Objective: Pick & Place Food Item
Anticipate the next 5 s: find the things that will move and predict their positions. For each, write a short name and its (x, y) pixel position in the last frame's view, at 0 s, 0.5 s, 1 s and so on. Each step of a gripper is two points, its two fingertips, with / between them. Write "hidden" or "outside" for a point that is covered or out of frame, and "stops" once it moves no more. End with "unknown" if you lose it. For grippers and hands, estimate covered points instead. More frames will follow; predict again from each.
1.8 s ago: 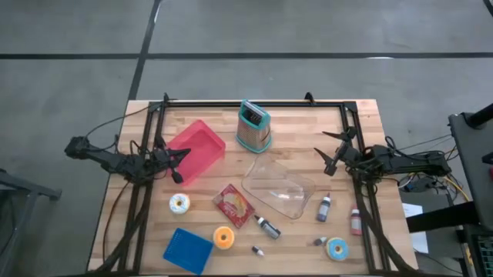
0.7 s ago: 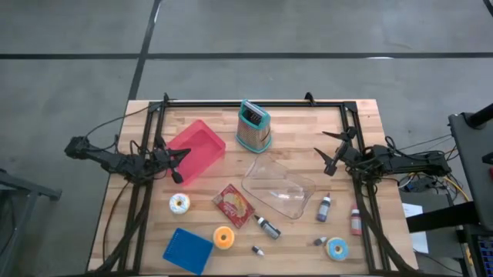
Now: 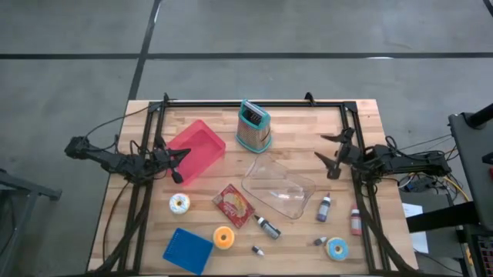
robot's right gripper: (315, 153)/(319, 137) (314, 156)/(317, 141) (309, 159)/(310, 145) (310, 166)/(308, 152) (309, 159)/(308, 146) (304, 165)/(302, 159) (297, 157)/(296, 151) (280, 169)/(289, 163) (287, 172)/(301, 168) (302, 182)/(317, 181) (318, 194)/(333, 197)

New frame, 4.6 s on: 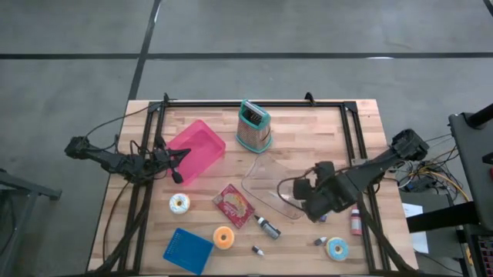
robot's right gripper: (305, 186)/(320, 186) (318, 196)/(332, 199) (319, 201)/(332, 204) (318, 202)/(331, 205) (319, 203)/(329, 205) (320, 203)/(331, 205) (317, 198)/(327, 199) (317, 207)/(327, 205) (318, 213)/(328, 211) stops

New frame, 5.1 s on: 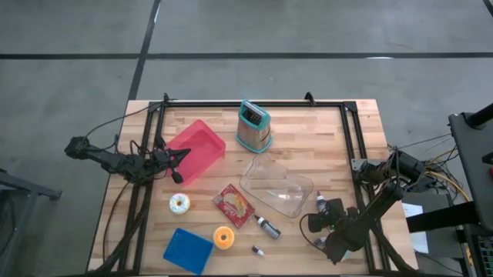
purple-labeled food coloring bottle: (323, 206) (323, 206) (321, 198) (311, 190) (292, 182) (277, 177) (280, 180) hidden hidden hidden hidden
robot's right gripper: (320, 213)/(326, 212) (320, 214)/(327, 213) (321, 207)/(328, 205) (307, 196)/(313, 193) (288, 190)/(294, 186) (277, 187)/(282, 182) (276, 191)/(281, 187) (279, 193)/(283, 188) (279, 196)/(284, 192) (280, 195)/(284, 191) (285, 197)/(285, 191)

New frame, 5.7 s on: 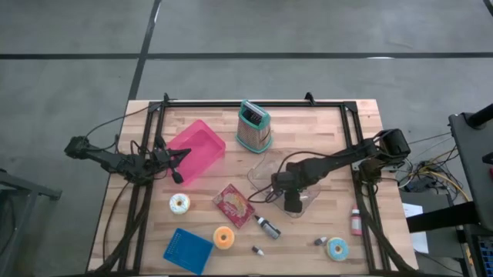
robot's right gripper: (286, 196)/(286, 190) (286, 196)/(287, 190) (286, 196)/(286, 190) (285, 196)/(286, 188) (284, 198)/(286, 186) (284, 198)/(285, 187) (284, 197)/(286, 185) (282, 197)/(284, 184) (293, 217)/(295, 202) (308, 232)/(311, 219) (313, 239)/(319, 228)

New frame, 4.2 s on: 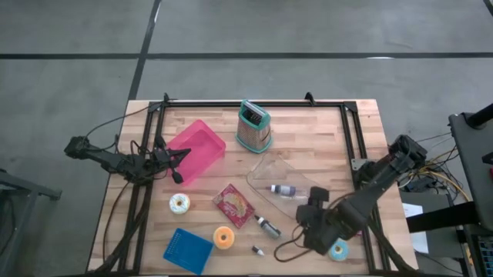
robot's right gripper: (300, 224)/(302, 210) (311, 236)/(316, 222) (315, 245)/(320, 234) (322, 258)/(324, 246) (323, 254)/(324, 242) (321, 251)/(321, 239) (320, 249)/(320, 238) (319, 248)/(319, 241) (319, 247)/(319, 244) (318, 248)/(318, 245) (311, 248)/(310, 244)

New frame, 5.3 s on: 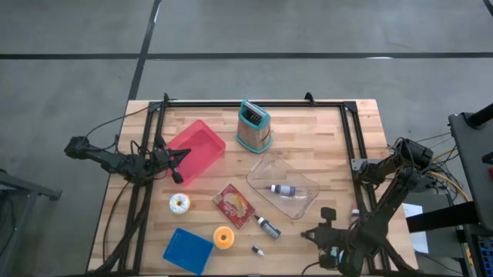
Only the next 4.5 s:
small dark bottle with white cap: (307, 234) (298, 209) hidden hidden hidden hidden hidden hidden hidden hidden
robot's right gripper: (305, 236)/(306, 232) (297, 211)/(298, 207) (290, 193)/(290, 190) (288, 193)/(289, 190) (287, 198)/(288, 195) (287, 203)/(288, 201) stops

